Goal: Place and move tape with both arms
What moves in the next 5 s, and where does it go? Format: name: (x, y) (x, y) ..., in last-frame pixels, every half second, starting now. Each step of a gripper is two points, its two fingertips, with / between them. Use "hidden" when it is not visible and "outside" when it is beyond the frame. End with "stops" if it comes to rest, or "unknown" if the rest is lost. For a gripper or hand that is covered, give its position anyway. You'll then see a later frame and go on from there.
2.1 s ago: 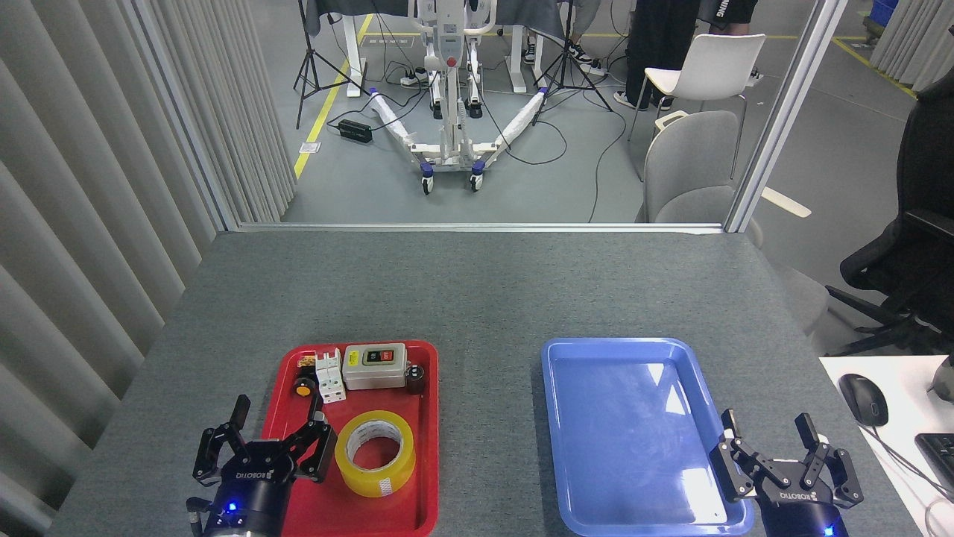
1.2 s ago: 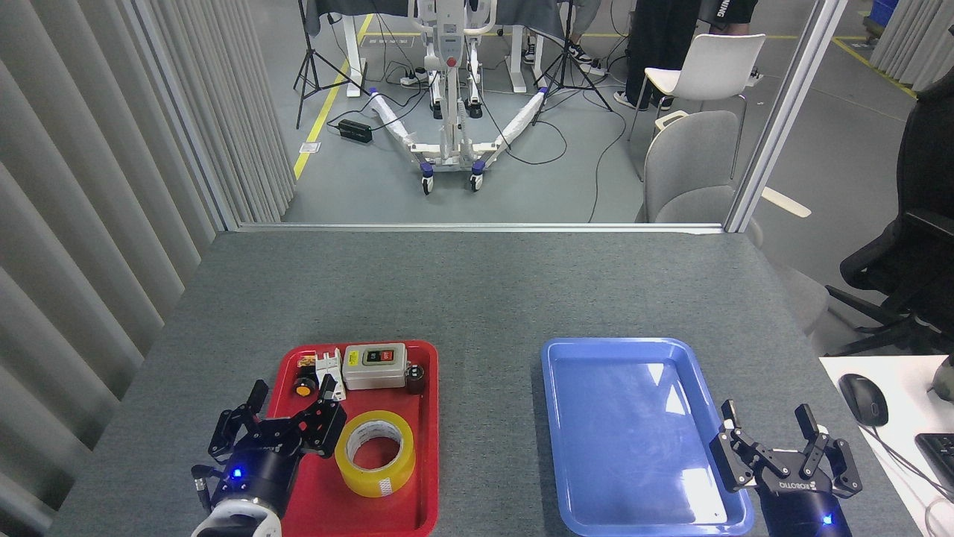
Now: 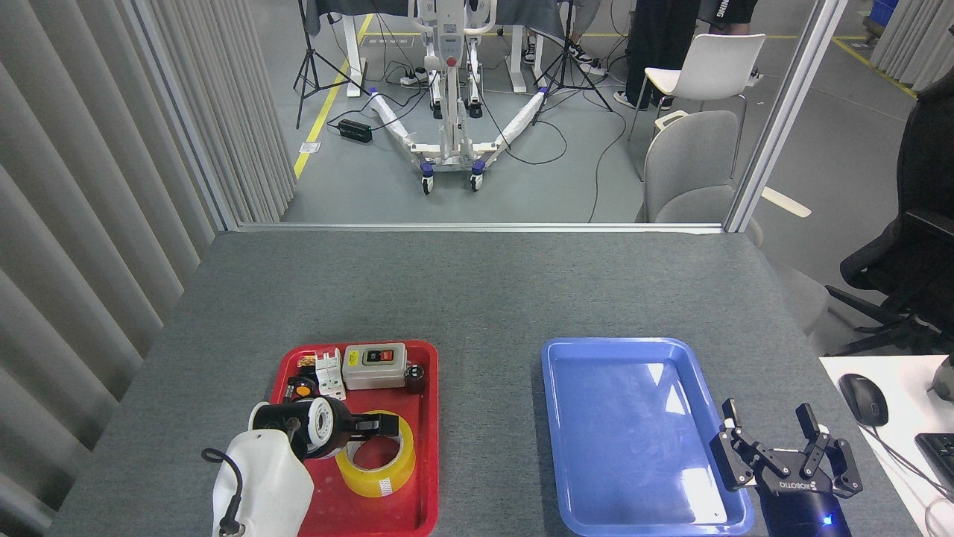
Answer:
yellow tape roll: (376, 453) (376, 453) (373, 452) (368, 447) (382, 429) (458, 398) (515, 418) (517, 427) (514, 437) (510, 451) (504, 452)
robot's left gripper: (333, 427)/(388, 424) (319, 435)/(375, 434) (308, 441)/(359, 440) (333, 440)/(336, 440) (356, 427)/(356, 427) (457, 413)/(457, 413) (513, 432)/(513, 432) (515, 437)/(515, 437) (510, 449)/(510, 449) (509, 459)/(509, 459) (502, 459)/(502, 459)
robot's right gripper: (796, 406)/(727, 403) (796, 405)/(727, 403) (795, 406)/(727, 403) (792, 405)/(724, 402) (789, 406)/(722, 402) (790, 405)/(722, 402) (735, 390)/(681, 397) (647, 404)/(622, 444) (574, 381)/(554, 421) (532, 395)/(514, 436) (505, 410)/(495, 434)

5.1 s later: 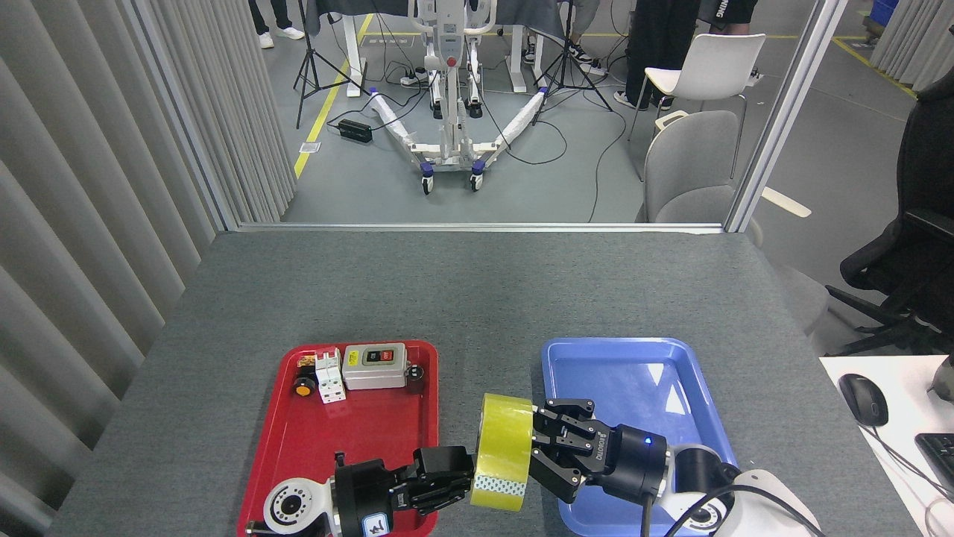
yellow tape roll: (502, 452) (495, 453) (491, 456) (482, 453) (478, 451) (503, 428) (593, 387) (651, 388) (651, 421) stops
robot's left gripper: (501, 461)/(501, 461) (494, 462)/(494, 462) (489, 463)/(489, 463) (458, 467)/(467, 445) (441, 461)/(452, 439) (365, 419)/(387, 397) (313, 374)/(371, 375) (323, 393)/(386, 408) (299, 413)/(362, 416) (272, 409)/(337, 409) (269, 410)/(333, 411)
robot's right gripper: (503, 413)/(495, 434) (505, 417)/(499, 434) (504, 419)/(497, 436) (503, 419)/(496, 436) (497, 418)/(491, 434) (510, 405)/(503, 420) (642, 362)/(633, 365) (693, 403)/(679, 400) (691, 436)/(677, 432) (691, 436)/(663, 427) (693, 411)/(644, 397)

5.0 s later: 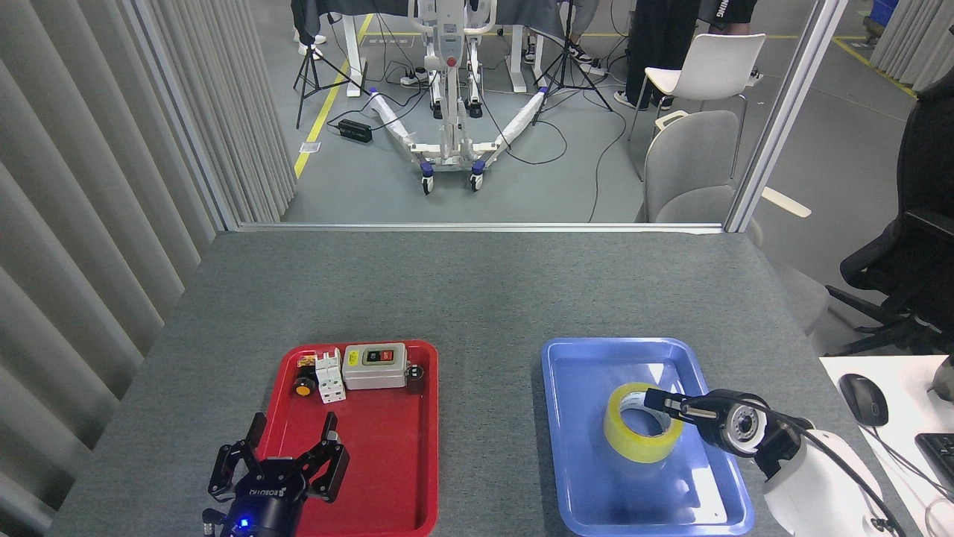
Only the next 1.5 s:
robot's right gripper: (693, 412)/(644, 398) (751, 360)/(695, 357) (796, 375)/(728, 380) (802, 418)/(738, 425)

